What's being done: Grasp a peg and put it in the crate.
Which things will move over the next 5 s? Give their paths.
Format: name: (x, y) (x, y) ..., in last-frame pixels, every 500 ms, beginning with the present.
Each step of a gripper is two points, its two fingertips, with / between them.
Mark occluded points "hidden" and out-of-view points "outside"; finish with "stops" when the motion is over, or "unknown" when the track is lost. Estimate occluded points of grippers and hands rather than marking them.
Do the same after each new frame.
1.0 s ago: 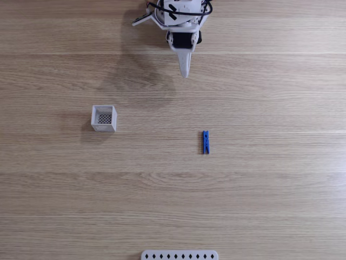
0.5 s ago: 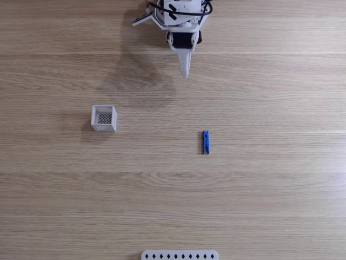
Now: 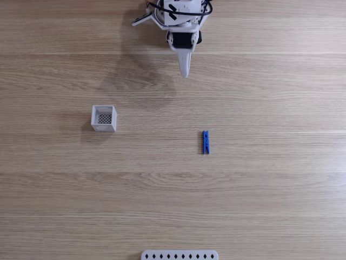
blue clothes peg: (206, 142) (206, 142) (206, 142) (206, 142) (206, 142) hidden hidden (176, 143) (121, 120) (96, 113) (100, 119)
gripper: (186, 76)/(186, 76) (190, 75)/(190, 75) (192, 82)/(192, 82) (202, 116)/(202, 116) (205, 134)/(214, 134) (202, 138)/(217, 140) (201, 138)/(204, 138) (187, 140)/(190, 141) (114, 117)/(116, 118) (98, 109)/(101, 111) (102, 112)/(107, 115)

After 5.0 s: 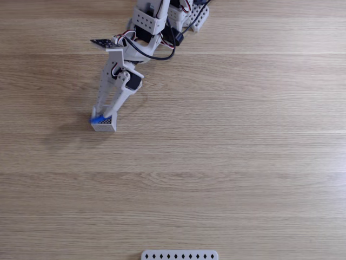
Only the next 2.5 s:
gripper: (102, 112)/(107, 115) (105, 111)/(106, 112) (141, 113)/(141, 113) (189, 89)/(189, 89) (189, 79)/(189, 79) (189, 79)/(189, 79)

